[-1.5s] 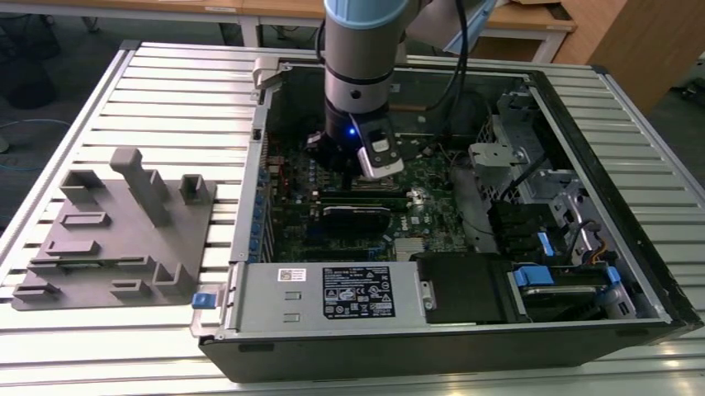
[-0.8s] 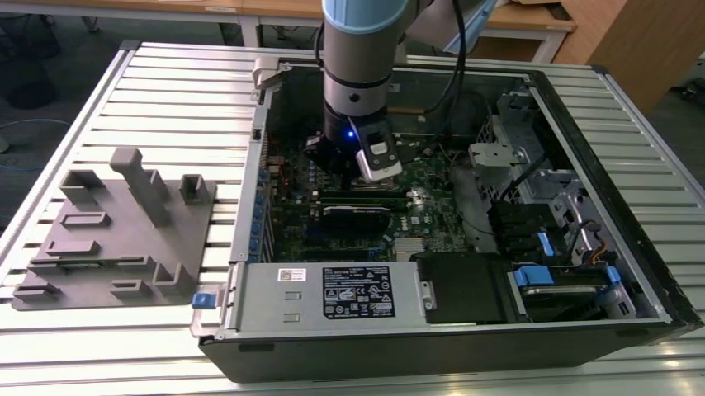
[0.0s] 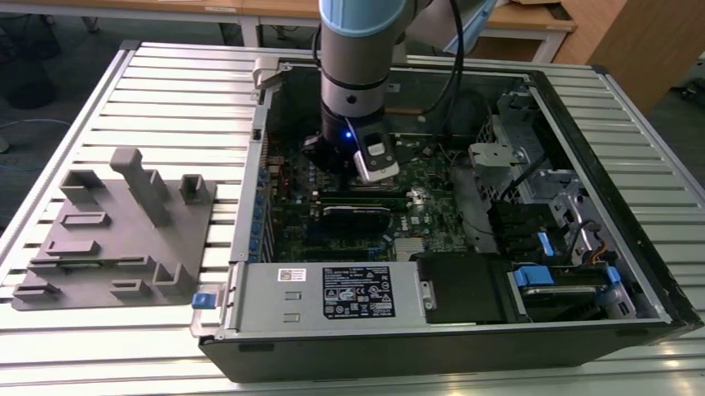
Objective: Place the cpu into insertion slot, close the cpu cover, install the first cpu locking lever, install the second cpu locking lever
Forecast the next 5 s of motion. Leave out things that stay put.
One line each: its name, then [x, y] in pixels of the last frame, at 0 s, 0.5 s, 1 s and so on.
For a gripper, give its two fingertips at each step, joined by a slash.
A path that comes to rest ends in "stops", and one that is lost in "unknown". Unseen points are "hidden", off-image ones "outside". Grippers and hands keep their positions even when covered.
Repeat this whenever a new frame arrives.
gripper: [346, 192]/[346, 192] [345, 192]/[344, 192] [344, 190]/[344, 190] [344, 189]/[344, 189] [344, 188]/[344, 188] [345, 182]/[345, 182] [346, 176]/[345, 176] [346, 172]/[346, 172] stops

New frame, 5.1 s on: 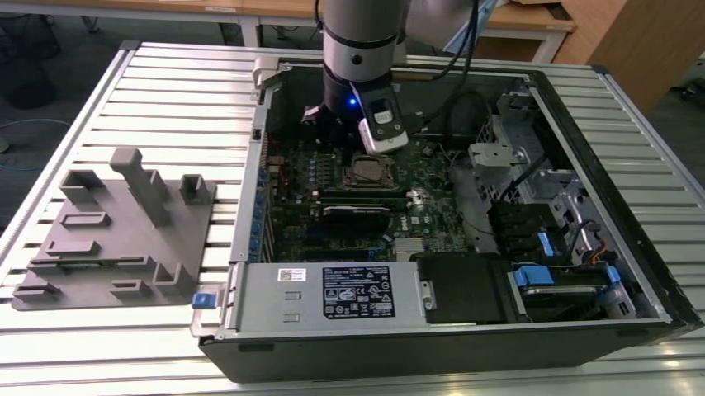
gripper: [350, 170]/[349, 170] [352, 170]/[352, 170] [352, 170]/[352, 170] [354, 170]/[354, 170] [357, 170]/[357, 170] [358, 170]/[357, 170] [358, 170]/[358, 170] [362, 170]/[361, 170] stops

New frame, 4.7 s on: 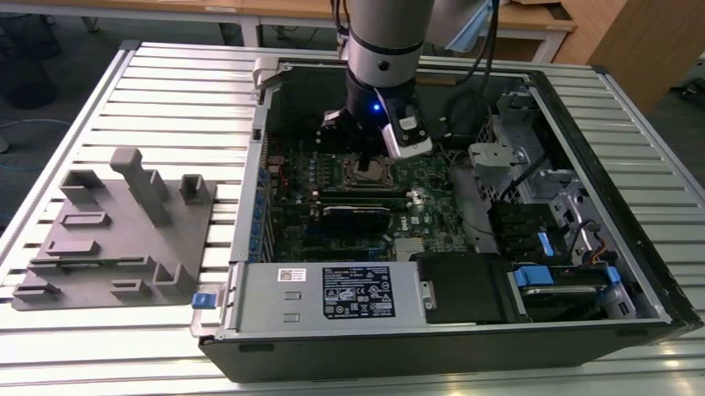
gripper: [365, 174]/[365, 174] [364, 175]/[364, 175] [361, 177]/[361, 177] [361, 179]/[361, 179] [358, 182]/[358, 182] [355, 184]/[355, 184] [355, 187]/[354, 187] [353, 191]/[352, 191] [349, 193]/[349, 193] stops

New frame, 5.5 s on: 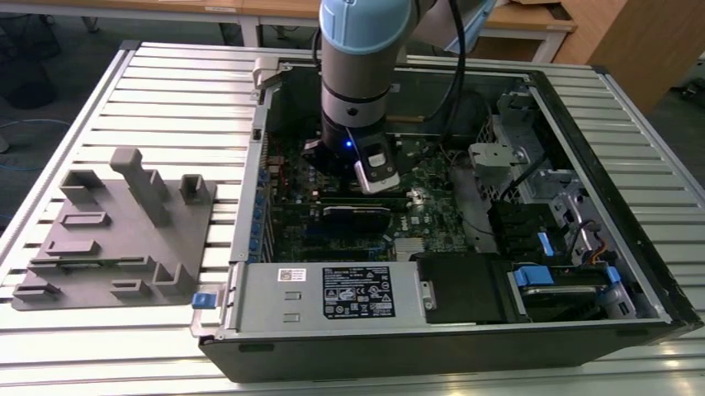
gripper: [347, 192]/[346, 192] [346, 192]/[346, 192] [346, 191]/[345, 191] [345, 190]/[345, 190] [344, 191]/[343, 191] [342, 191]/[342, 191] [342, 191]/[342, 191] [342, 190]/[342, 190] [343, 184]/[342, 184] [343, 177]/[343, 177] [344, 174]/[343, 174]

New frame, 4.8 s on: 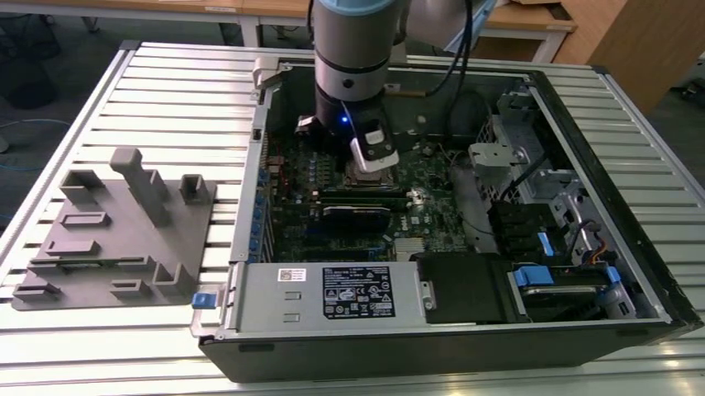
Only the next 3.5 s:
gripper: [344, 175]/[343, 175] [344, 173]/[343, 173] [347, 173]/[347, 173] [353, 172]/[353, 172] [364, 172]/[364, 171] [369, 168]/[369, 168] stops

